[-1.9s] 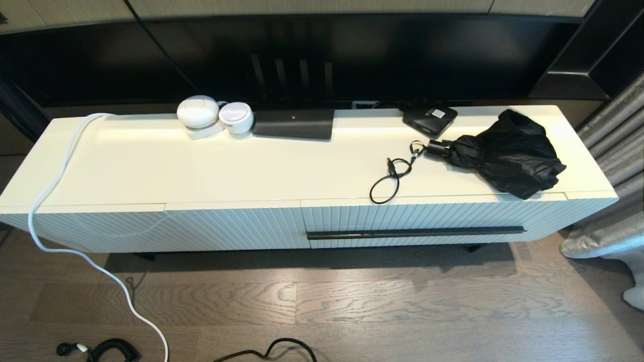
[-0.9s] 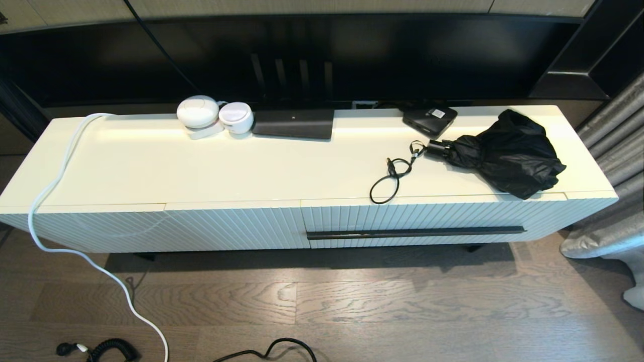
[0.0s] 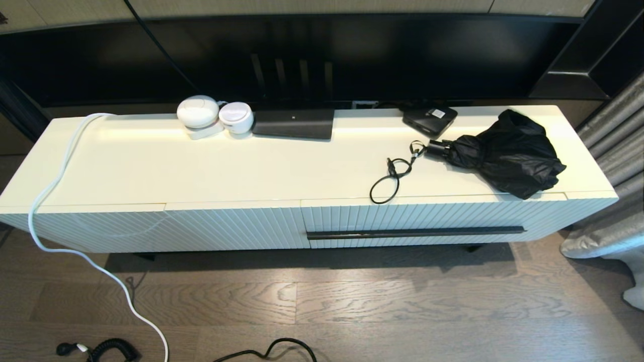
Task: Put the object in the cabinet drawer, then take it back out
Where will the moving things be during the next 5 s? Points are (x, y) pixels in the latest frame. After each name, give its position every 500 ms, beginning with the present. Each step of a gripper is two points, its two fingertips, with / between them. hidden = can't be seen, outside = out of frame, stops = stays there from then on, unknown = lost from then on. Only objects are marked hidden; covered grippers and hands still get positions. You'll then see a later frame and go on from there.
robot's right gripper: outside outside (618, 279)/(619, 277) (546, 279)/(546, 278) (496, 276)/(496, 274) (466, 281)/(466, 280) (447, 268)/(447, 267) (442, 279)/(442, 254) (439, 289)/(437, 251) (434, 290)/(432, 248) (430, 283)/(430, 242)

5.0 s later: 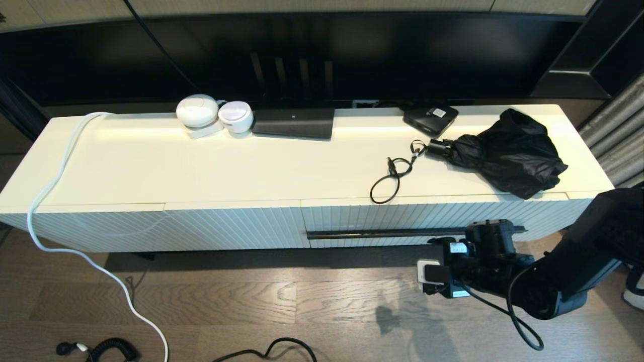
white ribbed drawer with black handle: (428, 217) (428, 217) (428, 217) (428, 217) (428, 217) (428, 218) (429, 220) (431, 224) (433, 229) stops
robot's right gripper: (430, 283)/(430, 242) (426, 277)/(427, 236) (423, 272)/(425, 233) (420, 266)/(422, 228) (420, 268)/(422, 231) (421, 275)/(422, 236) (424, 285)/(424, 245) (430, 299)/(429, 257) (436, 309)/(434, 266) (437, 302)/(438, 258) (460, 294)/(463, 242)

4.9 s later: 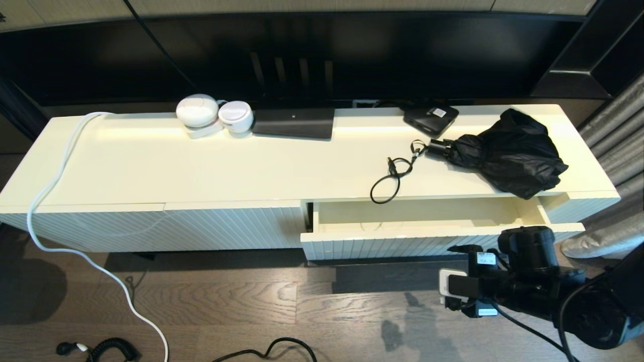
robot's right gripper: (451, 303)/(452, 253) (497, 273)/(504, 215) (511, 231)/(512, 226) (474, 223)/(474, 222) (451, 215)/(451, 214) (439, 209)/(439, 208) (433, 205)/(433, 204) (434, 210)/(434, 209) (438, 224)/(438, 223) (441, 239)/(441, 238) (449, 260)/(449, 259)

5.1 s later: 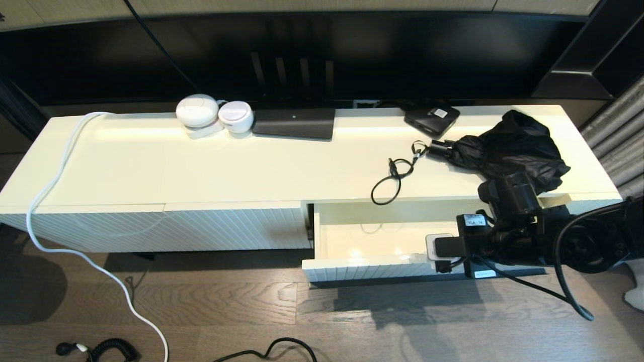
robot's right gripper: (451, 264)/(451, 263) (451, 273)/(451, 272) (439, 280)/(439, 279) (441, 283)/(441, 282) (448, 293)/(448, 291) (454, 283)/(454, 282) (482, 233)/(482, 231) (528, 181)/(528, 179) (532, 168)/(531, 167) (533, 182)/(532, 173) (512, 197)/(515, 161)

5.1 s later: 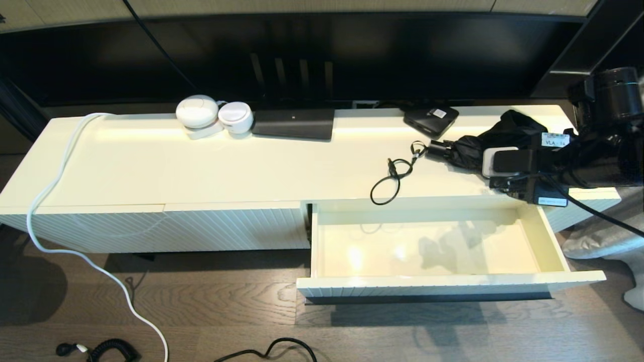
black folding umbrella: (503, 155) (503, 155) (503, 155) (502, 153) (501, 152) (501, 152) (506, 150) (523, 154) (531, 197) (507, 224) (474, 231)
robot's right gripper: (509, 196)/(513, 158) (505, 184)/(512, 140) (505, 181)/(512, 137) (499, 180)/(507, 137) (497, 179)/(506, 137) (499, 172)/(503, 149) (505, 160)/(508, 150) (534, 159)/(537, 149) (550, 210)/(552, 198) (517, 239)/(519, 228) (481, 246)/(483, 237)

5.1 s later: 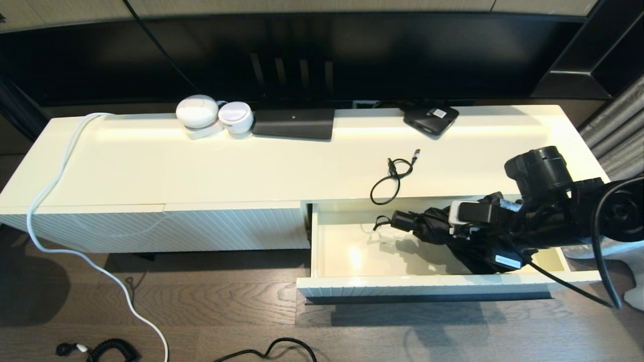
black folding umbrella: (465, 232) (455, 238) stops
robot's right gripper: (473, 245)/(475, 236) (464, 250)/(465, 241) (463, 253)/(466, 225) (467, 240)/(477, 199) (484, 242)/(499, 191) (462, 229)/(493, 187) (394, 205)/(438, 190) (376, 196)/(419, 187) (379, 197)/(420, 186) (377, 183)/(418, 172) (368, 190)/(409, 180)

